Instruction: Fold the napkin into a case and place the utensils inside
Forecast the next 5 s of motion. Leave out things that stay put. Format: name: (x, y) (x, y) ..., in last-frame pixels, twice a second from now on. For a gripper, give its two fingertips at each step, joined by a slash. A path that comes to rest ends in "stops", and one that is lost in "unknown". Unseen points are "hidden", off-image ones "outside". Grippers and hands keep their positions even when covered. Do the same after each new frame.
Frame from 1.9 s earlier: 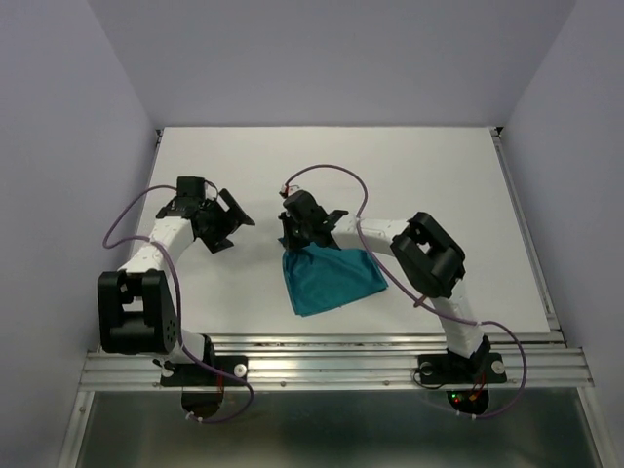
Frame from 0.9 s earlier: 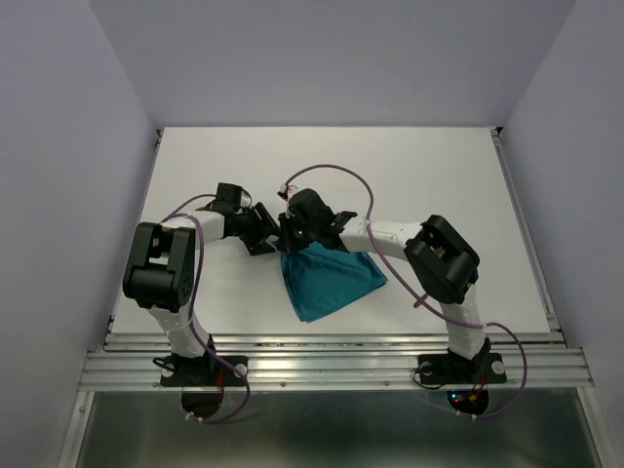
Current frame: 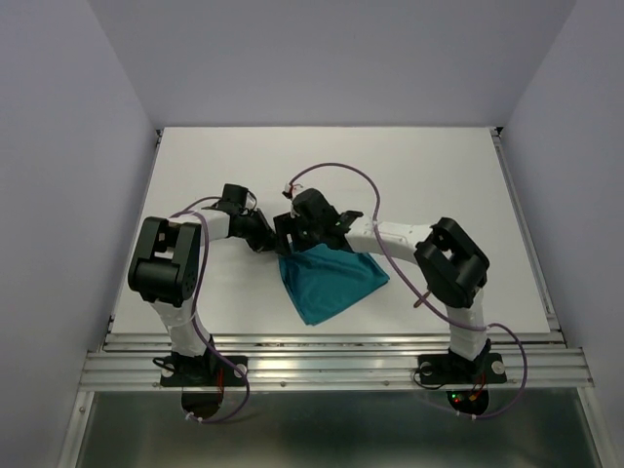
teal cloth napkin: (329, 271) (325, 268) (325, 268) (325, 268) (325, 268) (326, 268) (326, 268) (322, 265) (318, 261) stops
robot's left gripper: (285, 246)/(285, 246) (281, 244)/(281, 244) (280, 244)/(280, 244) (279, 244)/(279, 244) (279, 244)/(279, 244) (279, 246)/(279, 246) (278, 247)/(278, 247) (275, 248)/(275, 248) (272, 240)/(272, 240) (269, 245)/(269, 245) (268, 246)/(268, 246)
robot's right gripper: (274, 250)/(294, 242) (287, 268)/(310, 255) (297, 311)/(313, 297) (297, 315)/(311, 302) (297, 318)/(312, 304) (297, 323)/(312, 309) (305, 317)/(305, 317) (310, 306)/(310, 306) (311, 303)/(311, 303) (313, 296)/(313, 296) (320, 293)/(320, 293)

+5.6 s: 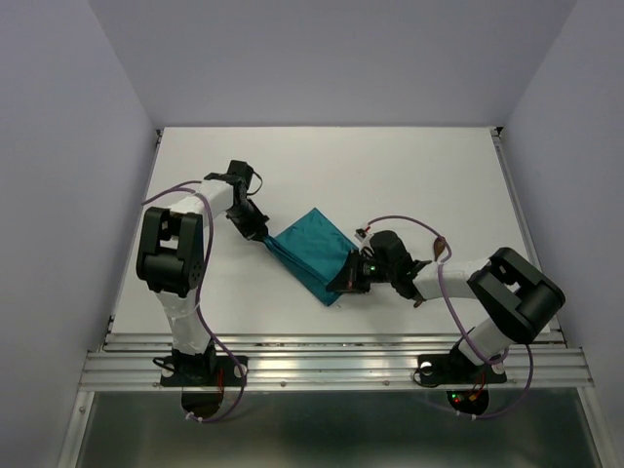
teal cloth napkin: (316, 254) (316, 254) (316, 254) (316, 254) (316, 254) (317, 254) (319, 254) (322, 254) (327, 253) stops
robot's left gripper: (266, 242)/(267, 242) (259, 241)/(278, 227) (255, 231)/(275, 218) (247, 244)/(267, 233) (254, 255)/(268, 247) (267, 251)/(267, 251) (276, 243)/(276, 243) (281, 236)/(281, 236) (286, 235)/(286, 234) (292, 232)/(292, 232) (291, 234)/(291, 234)
robot's right gripper: (326, 289)/(326, 289) (326, 291)/(326, 291) (327, 292)/(327, 292) (326, 291)/(326, 291) (325, 292)/(325, 292) (325, 292)/(325, 292) (325, 292)/(325, 292) (325, 292)/(325, 292) (323, 275)/(336, 280) (318, 255)/(334, 256) (306, 237)/(315, 238)

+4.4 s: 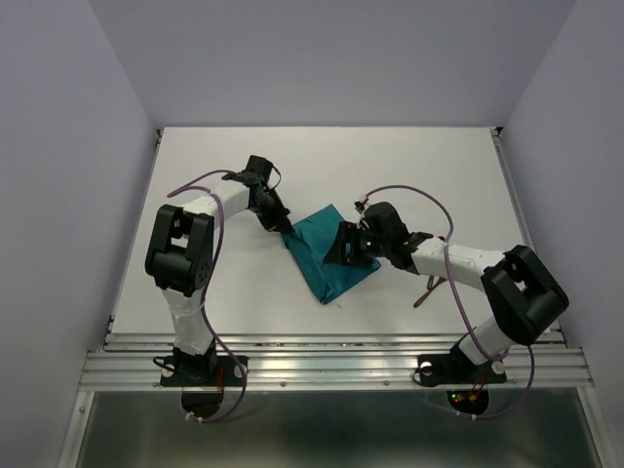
robot's left gripper: (292, 231)/(292, 231) (291, 234)/(291, 234) (291, 234)/(291, 234) (291, 233)/(291, 233) (291, 233)/(291, 233) (291, 233)/(291, 233) (293, 230)/(293, 230) (293, 231)/(293, 231) (293, 231)/(294, 230) (284, 226)/(297, 217) (294, 210)/(299, 207)
robot's right gripper: (322, 260)/(339, 262) (308, 239)/(318, 240) (299, 237)/(309, 238) (296, 236)/(302, 237) (294, 234)/(302, 235) (290, 234)/(302, 235) (292, 235)/(302, 234) (293, 236)/(301, 235) (297, 236)/(297, 236) stops

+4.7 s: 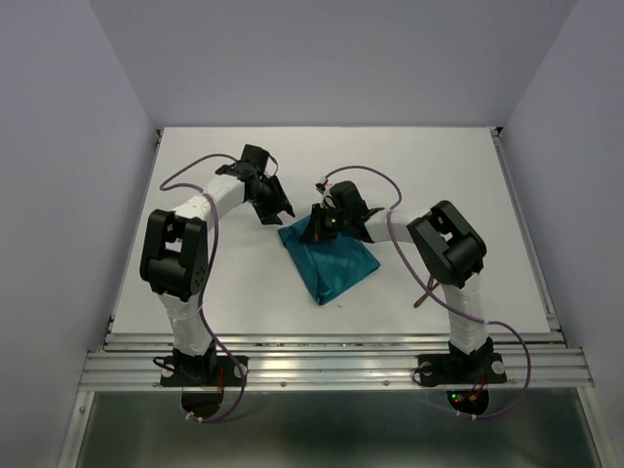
robot's left gripper: (281, 223)/(294, 215) (302, 208)/(302, 208) (304, 222)/(304, 222) (304, 223)/(304, 223) (304, 224)/(304, 224) (304, 223)/(304, 223) (300, 222)/(302, 221) (280, 198)/(290, 195) (283, 219)/(291, 218) (287, 229)/(298, 230) (290, 232)/(298, 233)
robot's right gripper: (298, 240)/(298, 240) (298, 241)/(298, 241) (298, 241)/(298, 241) (300, 231)/(300, 231) (305, 227)/(305, 227) stops

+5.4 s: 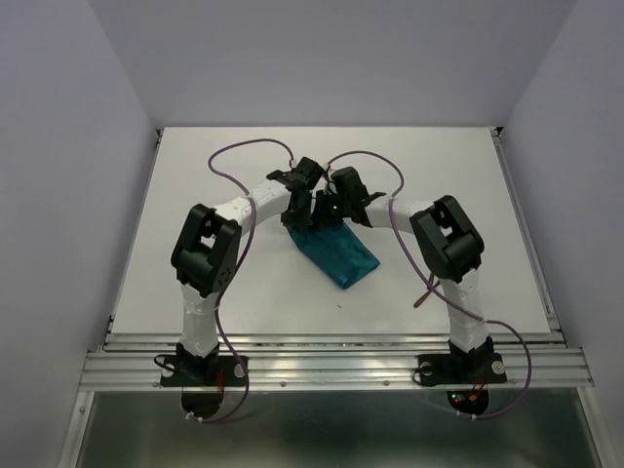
robot's left gripper: (294, 228)/(300, 229) (300, 228)/(301, 228) (302, 229)/(308, 230) (302, 229)/(307, 229) (306, 227)/(310, 227) (310, 227)/(313, 227) (306, 224)/(314, 224) (310, 222)/(314, 222) (316, 220)/(319, 220) stops
robot's right gripper: (307, 225)/(307, 225) (307, 225)/(312, 225) (320, 231)/(327, 231) (322, 258)/(324, 258) (322, 267)/(323, 267) (322, 267)/(323, 267) (322, 267)/(324, 267) (323, 267)/(324, 267) (322, 267)/(325, 267) (331, 229)/(340, 228) (333, 215)/(338, 215)

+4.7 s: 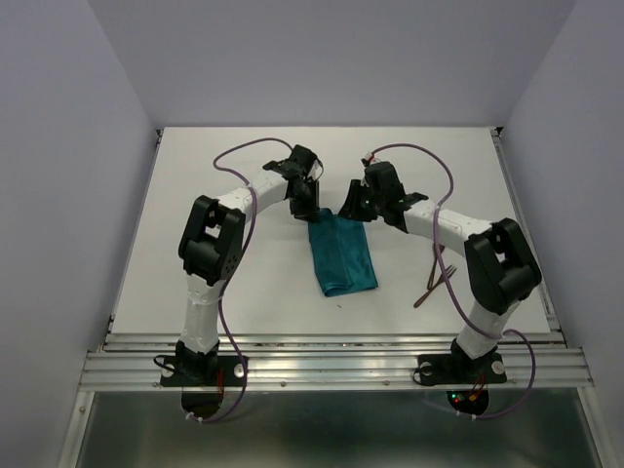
robot's left gripper: (312, 221)/(320, 220) (316, 218)/(319, 218) (320, 222)/(325, 221) (319, 224)/(326, 223) (321, 218)/(327, 217) (319, 213)/(323, 212) (300, 211)/(300, 211) (306, 226)/(306, 226) (327, 261)/(327, 261) (330, 288)/(330, 288) (328, 281)/(328, 281)
robot's right gripper: (337, 214)/(343, 214) (331, 213)/(335, 213) (331, 218)/(332, 218) (335, 215)/(337, 215) (335, 210)/(338, 210) (329, 214)/(332, 214) (320, 208)/(323, 208) (325, 216)/(327, 216) stops

